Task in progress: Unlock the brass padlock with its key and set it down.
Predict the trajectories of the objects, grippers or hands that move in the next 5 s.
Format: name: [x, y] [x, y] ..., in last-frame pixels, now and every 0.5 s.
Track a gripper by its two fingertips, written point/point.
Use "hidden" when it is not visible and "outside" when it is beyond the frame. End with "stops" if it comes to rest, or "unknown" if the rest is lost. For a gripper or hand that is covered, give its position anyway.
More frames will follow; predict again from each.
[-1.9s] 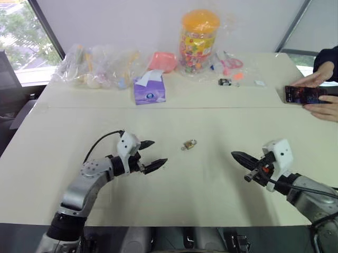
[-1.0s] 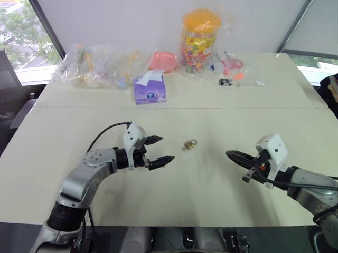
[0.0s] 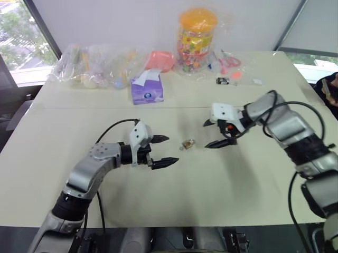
brass padlock: [189, 143] [188, 144] [188, 145] [191, 136] [196, 122] [197, 118] [196, 118] [197, 117] [197, 120] stops
small silver key: [182, 148] [181, 148] [181, 149] [183, 139] [187, 124] [188, 119] [188, 119] [190, 118] [189, 121] stops
left gripper: [170, 138]/[180, 159] [166, 137]/[177, 158] [163, 137]/[174, 157] [167, 130]/[176, 146] [176, 119]/[183, 128] [184, 116]/[187, 120] [189, 118]/[190, 120] [191, 118]/[192, 119] [191, 121]/[191, 124] stops
right gripper: [204, 147]/[203, 126] [196, 148]/[195, 133] [187, 150]/[186, 140] [187, 138]/[187, 135] [193, 119]/[192, 125] [194, 113]/[193, 122] [193, 112]/[193, 122] [195, 112]/[194, 121] [194, 115]/[193, 124] stops

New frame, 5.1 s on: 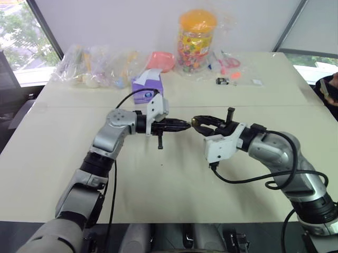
brass padlock: [197, 122] [199, 122] [196, 125] [194, 126] [194, 125] [196, 124] [186, 128] [185, 125] [185, 126] [186, 122] [193, 147]
small silver key: [189, 123] [191, 123] [188, 127] [186, 128] [186, 128] [187, 126] [176, 128] [174, 124] [174, 125] [175, 120] [185, 144]
left gripper: [190, 123]/[191, 126] [191, 122]/[192, 125] [187, 125]/[189, 126] [183, 125]/[188, 129] [194, 125]/[198, 128] [199, 124]/[200, 126] [186, 128]/[188, 130] [185, 125]/[186, 127] [186, 127]/[187, 129] [187, 121]/[189, 123] [194, 145]/[196, 147]
right gripper: [194, 117]/[193, 126] [196, 117]/[196, 126] [192, 120]/[192, 129] [190, 122]/[191, 131] [190, 121]/[191, 131] [192, 120]/[193, 131] [194, 126]/[208, 101] [193, 121]/[194, 120] [190, 126]/[191, 125] [193, 139]/[195, 138] [216, 149]/[217, 147]

